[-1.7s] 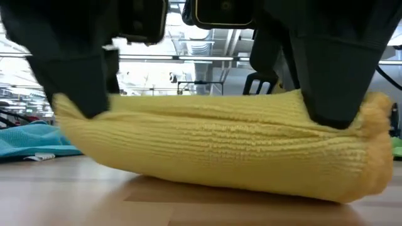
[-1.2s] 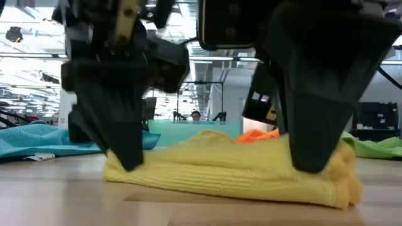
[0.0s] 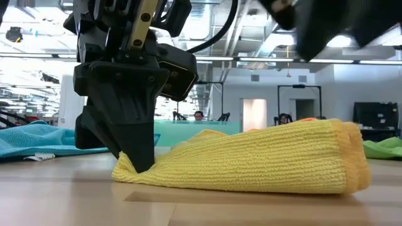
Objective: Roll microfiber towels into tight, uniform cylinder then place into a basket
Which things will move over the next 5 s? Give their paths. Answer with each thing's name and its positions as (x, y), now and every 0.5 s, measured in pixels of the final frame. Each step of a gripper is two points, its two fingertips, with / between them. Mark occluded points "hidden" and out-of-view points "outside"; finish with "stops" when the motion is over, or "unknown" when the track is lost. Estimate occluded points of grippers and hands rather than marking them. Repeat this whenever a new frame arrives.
yellow microfiber towel: (250, 159) (243, 162) (236, 165) (228, 165) (218, 162) (210, 160) (206, 160) (201, 159) (201, 159) (206, 160) (214, 160)
robot's left gripper: (129, 199)/(130, 197) (127, 199)/(128, 198) (123, 200)/(124, 198) (123, 199)/(124, 198) (123, 201)/(125, 195) (117, 191)/(109, 178) (121, 127)/(107, 123) (141, 128)/(114, 141) (158, 128)/(138, 141) (156, 163)/(134, 182) (164, 149)/(153, 166)
robot's right gripper: (359, 28)/(299, 48) (327, 60)/(275, 68) (332, 162)/(286, 151) (313, 176)/(286, 167) (301, 205)/(281, 192) (285, 196)/(283, 195) (283, 197)/(281, 196) (273, 196)/(271, 195) (273, 196)/(272, 195) (274, 196)/(272, 195) (280, 200)/(279, 199)

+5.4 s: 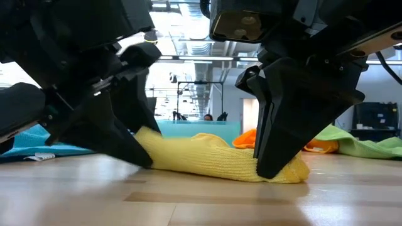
yellow microfiber towel: (217, 159) (212, 143) (210, 153) (207, 160) (208, 161) (214, 160) (216, 154) (217, 158) (221, 168) (230, 166) (232, 159)
robot's left gripper: (163, 146)/(152, 162) (157, 91)/(145, 102) (146, 71)/(128, 80) (162, 140)/(145, 156) (154, 156)/(135, 172) (151, 180)/(140, 192) (89, 160)/(88, 160) (116, 153)/(116, 152) (121, 202)/(122, 201) (121, 207)/(122, 205) (121, 206)/(122, 205)
robot's right gripper: (281, 200)/(279, 199) (281, 200)/(279, 199) (285, 202)/(283, 201) (285, 202)/(283, 201) (286, 202)/(283, 201) (287, 197)/(285, 196) (353, 169)/(346, 170) outside/(401, 112) (354, 146)/(344, 149) outside/(376, 185) outside/(376, 11)

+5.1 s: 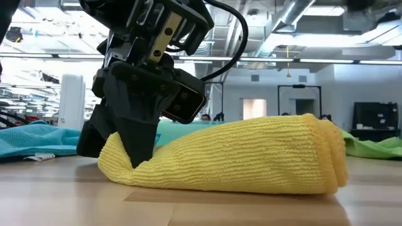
yellow microfiber towel: (232, 157) (235, 157) (235, 163) (216, 163) (198, 161) (194, 160) (194, 160) (191, 160) (188, 161) (181, 159) (175, 155)
robot's left gripper: (121, 206)/(122, 205) (126, 203)/(127, 202) (123, 202)/(124, 201) (121, 201)/(123, 200) (121, 201)/(123, 200) (120, 201)/(121, 200) (112, 203)/(112, 202) (111, 203)/(112, 202) (109, 202)/(110, 200) (100, 208)/(106, 193) (136, 158)/(132, 143)
robot's right gripper: outside (305, 87)/(258, 85) (314, 146)/(266, 135) (306, 175)/(269, 159) (279, 167)/(260, 154) (292, 180)/(266, 169) (309, 143)/(271, 135) (304, 134)/(263, 119) (287, 175)/(256, 159) (272, 175)/(252, 163) (264, 172)/(261, 170)

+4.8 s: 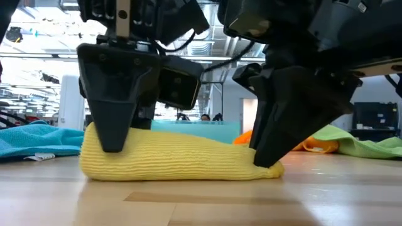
yellow microfiber towel: (175, 156) (176, 152) (177, 148) (182, 150) (188, 154) (195, 159) (190, 156) (184, 154) (189, 159) (194, 163) (195, 151)
robot's left gripper: (116, 184)/(115, 164) (118, 140)/(106, 133) (125, 85)/(104, 88) (139, 121)/(116, 135) (133, 171)/(111, 188) (135, 181)/(128, 189) (74, 169)/(73, 169) (97, 142)/(97, 141) (120, 158)/(121, 157) (112, 186)/(113, 185) (107, 188)/(109, 187)
robot's right gripper: (264, 171)/(260, 169) (264, 172)/(263, 171) (263, 173)/(261, 172) (263, 173)/(260, 172) (266, 175)/(263, 173) (270, 174)/(266, 173) (291, 168)/(286, 168) (321, 120)/(313, 124) (293, 143)/(286, 146) (309, 159)/(299, 160) (338, 161)/(317, 162)

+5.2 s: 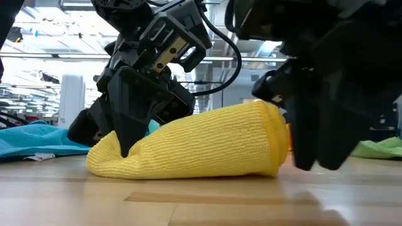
yellow microfiber towel: (195, 146) (195, 146) (183, 149) (183, 151) (182, 154) (182, 157) (185, 155) (188, 153) stops
robot's left gripper: (106, 188)/(107, 187) (104, 187)/(106, 186) (92, 186)/(94, 185) (96, 185)/(97, 184) (115, 184)/(120, 180) (123, 185)/(128, 180) (115, 190)/(126, 175) (141, 152)/(142, 136) (134, 110)/(119, 103) (141, 81)/(118, 79) (131, 122)/(109, 126)
robot's right gripper: (344, 160)/(311, 162) outside/(312, 3) (261, 117)/(223, 101) (281, 160)/(243, 145) (273, 168)/(247, 160) (261, 166)/(258, 165) (265, 169)/(261, 168) (268, 172)/(265, 171) stops

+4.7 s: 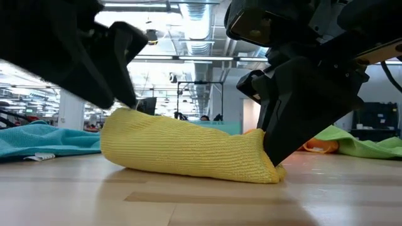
yellow microfiber towel: (187, 149) (188, 153) (199, 154) (189, 154) (173, 153) (159, 152) (154, 151) (150, 152) (145, 151) (141, 150) (136, 150)
robot's left gripper: (133, 104)/(111, 106) (138, 122)/(118, 127) (146, 166)/(129, 178) (131, 181)/(129, 182) (97, 191)/(97, 190) (76, 176)/(77, 175) (79, 172)/(80, 170) (73, 171)/(74, 169) (67, 170)/(68, 168) (66, 170)/(67, 168) (64, 176)/(63, 155)
robot's right gripper: (269, 174)/(265, 172) (267, 173)/(264, 172) (269, 174)/(266, 173) (281, 179)/(275, 177) (313, 184)/(275, 171) (335, 145)/(293, 133) (237, 96)/(218, 87) (222, 125)/(198, 119) (223, 182)/(204, 169) (214, 178)/(211, 177) (216, 180)/(213, 178)

